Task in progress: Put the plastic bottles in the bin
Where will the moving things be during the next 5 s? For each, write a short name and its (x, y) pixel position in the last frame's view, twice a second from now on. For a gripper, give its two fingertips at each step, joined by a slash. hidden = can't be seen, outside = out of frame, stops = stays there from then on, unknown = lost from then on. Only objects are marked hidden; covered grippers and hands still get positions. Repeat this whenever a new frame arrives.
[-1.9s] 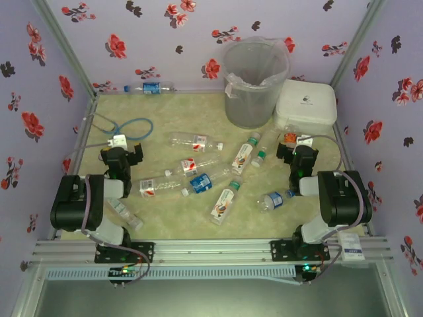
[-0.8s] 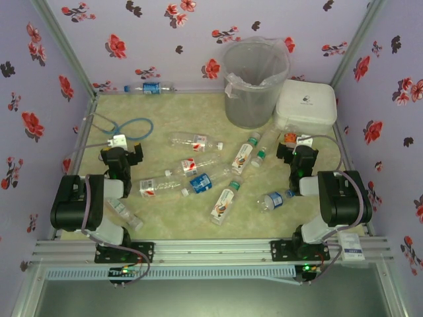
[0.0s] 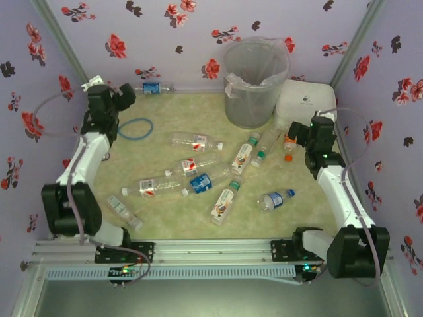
blue-capped clear bottle with blue label: (151, 88) (151, 88) (151, 88) (151, 88) (150, 88) (145, 88) (152, 99) (177, 121) (193, 128) (199, 128) (231, 84)
robot's left gripper: (105, 100)/(125, 87) (133, 102)/(139, 85) (138, 94)/(139, 77) (140, 98)/(138, 83) (140, 94)/(138, 86) (137, 95)/(136, 89) (128, 88)/(129, 82) (176, 113)/(181, 114) (191, 116)/(195, 119) (196, 116)/(200, 119) (188, 109)/(201, 119)
robot's right gripper: (304, 122)/(328, 133) (298, 134)/(321, 144) (298, 138)/(320, 148) (302, 141)/(323, 150) (305, 143)/(326, 152) (307, 142)/(327, 151) (301, 123)/(319, 130) (227, 101)/(240, 101) (198, 99)/(211, 100) (198, 100)/(206, 101) (222, 69)/(229, 70)

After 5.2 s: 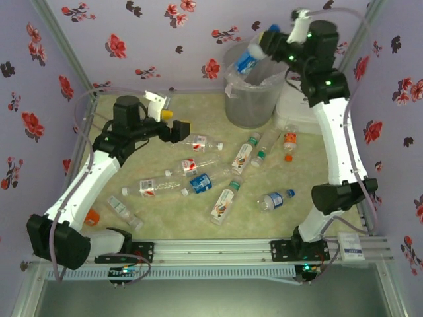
blue-capped clear bottle with blue label: (250, 57) (266, 52) (256, 77) (252, 97) (253, 101) (253, 101) (253, 101) hidden hidden hidden hidden
clear bottle with red and white label: (156, 187) (156, 187) (156, 187) (156, 187) (156, 187) (155, 184) (155, 180) (169, 162) (193, 144) (196, 141) (207, 118)
robot's left gripper: (173, 115)/(191, 124) (163, 152)/(184, 162) (158, 161)/(178, 174) (154, 172)/(173, 187) (158, 176)/(173, 194) (161, 174)/(173, 189) (164, 170)/(173, 181) (175, 143)/(186, 153) (200, 132)/(209, 143) (200, 129)/(210, 140) (191, 125)/(209, 142)
robot's right gripper: (268, 25)/(277, 27) (279, 22)/(287, 25) (259, 54)/(271, 56) (265, 41)/(289, 46) (276, 82)/(300, 87) (278, 93)/(302, 99) (280, 91)/(304, 98) (239, 110)/(253, 112) (209, 118)/(224, 120) (206, 121)/(218, 123) (217, 102)/(227, 103)

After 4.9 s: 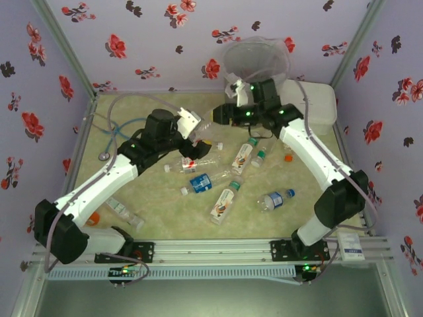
clear bottle with red and white label: (201, 127) (247, 55) (272, 48) (254, 74) (250, 89) (248, 104) (248, 104) (248, 104) (248, 104) (248, 104) hidden
square clear bottle with green neck band: (125, 213) (125, 213) (125, 213) (125, 213) (125, 213) (125, 213) (125, 211) (127, 199) (139, 169) (161, 136) (196, 130)
robot's left gripper: (193, 125)/(210, 142) (160, 137)/(185, 138) (130, 181)/(156, 171) (121, 197)/(146, 187) (119, 205)/(145, 195) (118, 212)/(144, 201) (125, 223)/(143, 210) (136, 216)/(145, 210) (146, 190)/(155, 185) (165, 150)/(173, 147) (199, 145)/(207, 148)
robot's right gripper: (213, 109)/(222, 111) (256, 38)/(269, 38) (275, 38)/(287, 41) (256, 62)/(266, 64) (248, 67)/(268, 71) (261, 46)/(285, 50) (276, 65)/(301, 70) (288, 73)/(313, 79) (293, 87)/(314, 94) (273, 84)/(288, 86) (215, 90)/(233, 94)

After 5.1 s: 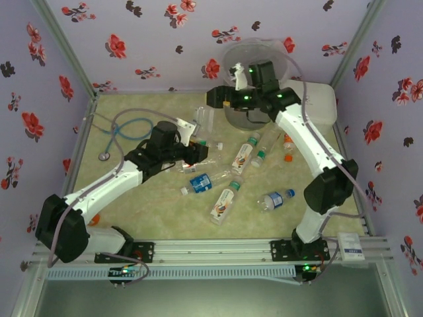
square clear bottle with green neck band: (204, 129) (207, 129) (229, 99) (252, 66) (266, 47) (252, 71) (247, 89) (245, 98) (242, 106) stops
grey bin with plastic liner: (254, 84) (254, 84) (254, 84) (254, 84) (254, 84) (253, 85) (249, 89) (246, 94) stops
robot's left gripper: (202, 146)/(209, 149) (204, 143)/(211, 147) (200, 141)/(211, 147) (185, 139)/(206, 147) (175, 146)/(197, 151) (173, 148)/(196, 151) (173, 151)/(196, 154) (168, 151)/(190, 153) (172, 152)/(193, 158) (182, 150)/(200, 163) (178, 155)/(191, 170)
robot's right gripper: (207, 93)/(224, 97) (200, 101)/(215, 105) (203, 101)/(213, 104) (234, 45)/(246, 47) (276, 19)/(288, 24) (252, 52)/(263, 57) (247, 76)/(258, 81) (243, 77)/(256, 84) (251, 64)/(269, 71) (272, 88)/(291, 96) (276, 105)/(298, 115)

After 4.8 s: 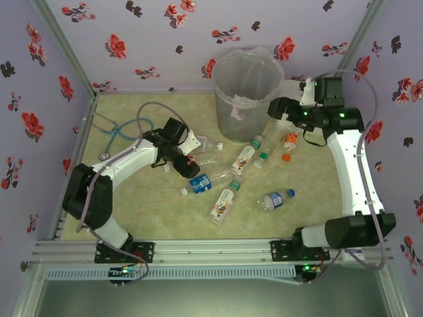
clear bottle with red and white label: (194, 163) (194, 163) (195, 163) (191, 147) (191, 136) (205, 115) (224, 90) (242, 66) (245, 81) (244, 91) (239, 97)
robot's left gripper: (182, 156)/(196, 170) (175, 159)/(187, 172) (178, 165)/(183, 172) (171, 156)/(178, 161) (178, 150)/(184, 153) (183, 151)/(188, 154) (177, 142)/(195, 153) (174, 144)/(194, 154) (171, 150)/(191, 158) stops
robot's right gripper: (275, 103)/(297, 113) (275, 106)/(297, 116) (275, 103)/(295, 113) (272, 99)/(289, 108) (212, 108)/(232, 111) (203, 108)/(215, 109) (210, 88)/(221, 89) (264, 41)/(277, 42) (263, 54)/(275, 55) (249, 78)/(258, 80) (246, 73)/(262, 76)

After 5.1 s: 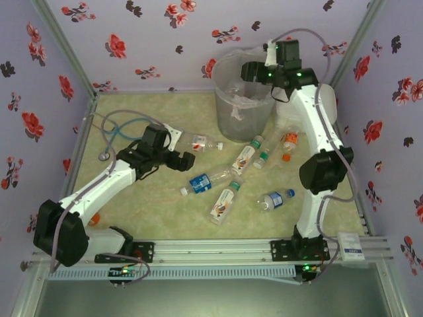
clear bottle with red and white label: (195, 142) (195, 142) (195, 142) (195, 142) (194, 143) (197, 142) (201, 141) (204, 139) (213, 116) (238, 79) (256, 64)
robot's left gripper: (171, 149)/(192, 157) (173, 129)/(192, 141) (177, 127)/(186, 144) (179, 134)/(185, 148) (177, 143)/(181, 151) (173, 150)/(180, 155) (183, 146)/(191, 151) (188, 149)/(196, 154) (179, 140)/(198, 149) (180, 155)/(199, 165) (189, 164)/(207, 176)
robot's right gripper: (248, 65)/(267, 68) (278, 78)/(300, 83) (289, 105)/(311, 111) (288, 112)/(309, 118) (284, 111)/(304, 118) (248, 113)/(260, 119) (214, 116)/(230, 123) (215, 114)/(222, 117) (221, 85)/(228, 86) (270, 35)/(279, 37) (263, 52)/(271, 54)

